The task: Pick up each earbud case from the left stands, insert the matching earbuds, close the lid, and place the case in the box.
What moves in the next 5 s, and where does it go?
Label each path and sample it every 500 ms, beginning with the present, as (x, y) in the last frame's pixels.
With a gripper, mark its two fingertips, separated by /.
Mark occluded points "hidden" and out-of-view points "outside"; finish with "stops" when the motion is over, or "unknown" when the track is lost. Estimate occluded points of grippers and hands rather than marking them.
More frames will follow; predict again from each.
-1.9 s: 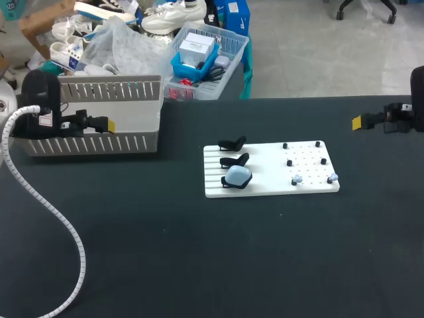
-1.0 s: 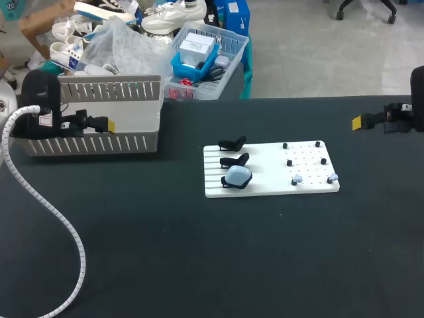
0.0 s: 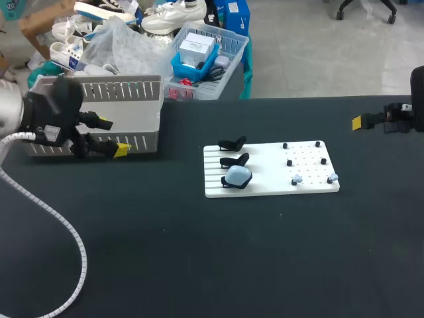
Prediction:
robot's left gripper: (111, 128)/(127, 150) (141, 145)/(139, 181) (185, 149)/(182, 184) (211, 153)/(213, 185) (219, 157)/(225, 186) (219, 162)/(224, 191) (223, 165)/(229, 191) (227, 171)/(231, 189) (229, 171)/(234, 189) (232, 173)/(235, 187) (232, 173)/(236, 185)

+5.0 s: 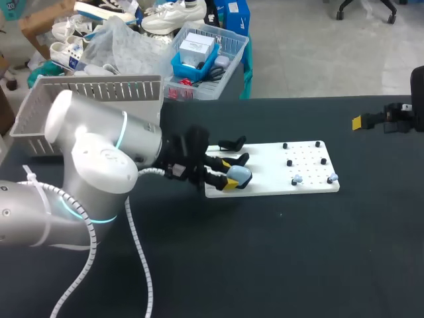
light blue earbud case: (238, 176) (238, 176) (238, 174) (237, 174) (236, 170) (237, 163) (243, 155) (250, 148) (253, 148) (256, 148) (258, 148)
robot's left gripper: (232, 173)/(236, 185) (232, 172)/(235, 183) (232, 174)/(235, 181) (232, 173)/(234, 180) (230, 171)/(233, 178) (232, 164)/(235, 171) (235, 156)/(238, 163) (244, 148)/(248, 156) (250, 148)/(254, 156) stops
robot's right gripper: (356, 126)/(384, 129) (356, 126)/(384, 129) (356, 126)/(384, 129) (356, 126)/(384, 129) (336, 125)/(364, 123) (316, 129)/(340, 126) (296, 136)/(315, 126) (282, 149)/(298, 139) (272, 151)/(286, 141) (267, 151)/(282, 142) (268, 153)/(283, 143)

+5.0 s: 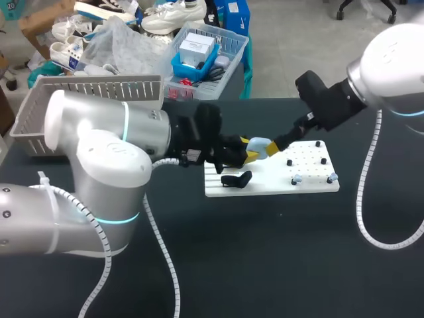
light blue earbud case: (258, 148) (261, 149) (261, 151) (261, 150) (266, 133) (268, 128) (265, 137) stops
robot's left gripper: (253, 149)/(256, 156) (255, 149)/(259, 157) (255, 151)/(259, 159) (255, 154)/(258, 163) (262, 136)/(264, 145) (262, 128)/(265, 138) (262, 143)/(264, 153) (259, 141)/(261, 151) stops
robot's right gripper: (268, 153)/(283, 143) (269, 154)/(284, 144) (271, 152)/(285, 142) (278, 143)/(293, 132) (300, 136)/(317, 125) (312, 141)/(332, 130) (320, 147)/(343, 138) (319, 150)/(344, 141) (318, 151)/(343, 142) (333, 160)/(358, 149) (332, 173)/(360, 157)

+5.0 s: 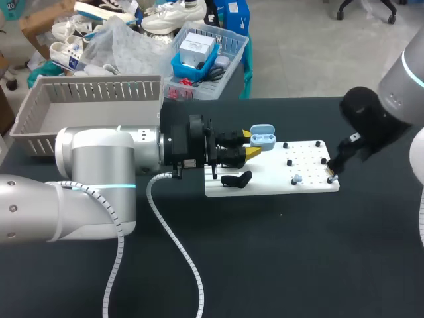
robot's right gripper: (332, 173)/(360, 157) (328, 184)/(356, 166) (325, 187)/(352, 170) (327, 187)/(346, 175) (330, 184)/(343, 175) (329, 185)/(342, 177) (329, 185)/(341, 177) (330, 184)/(341, 178) (331, 183)/(341, 178) (332, 182)/(339, 178) (332, 181)/(337, 179)

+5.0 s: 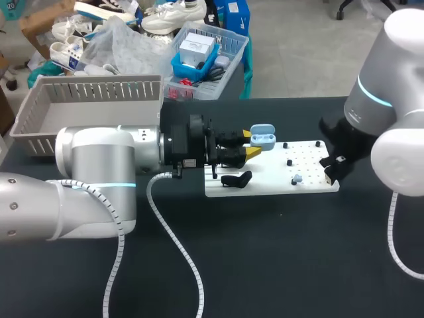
light blue earbud: hidden hidden hidden hidden hidden (337, 168) (317, 155) (298, 142) (288, 136) (277, 130) (271, 127)
robot's right gripper: (332, 181)/(337, 179) (331, 179)/(336, 177) (332, 170)/(336, 167) (334, 169)/(338, 167) (336, 175)/(341, 173) (337, 172)/(343, 171) (307, 156)/(315, 157) (296, 145)/(303, 147) (283, 133)/(290, 135) (274, 129)/(281, 131) (270, 129)/(276, 131)

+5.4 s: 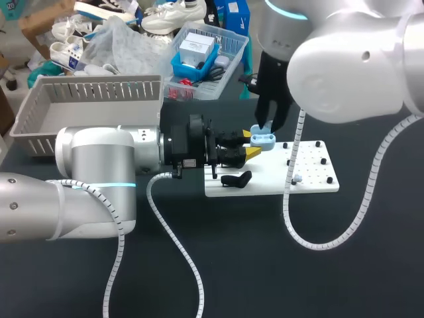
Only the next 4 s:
light blue earbud: (268, 127) (268, 129) (268, 131) (267, 131) (267, 132) (267, 134) (267, 136) stops
robot's right gripper: (267, 128)/(273, 130) (268, 130)/(274, 133) (268, 133)/(274, 136) (266, 133)/(272, 136) (267, 133)/(273, 135) (268, 135)/(274, 138) (266, 138)/(272, 140) (261, 133)/(278, 140) (275, 146)/(296, 149)

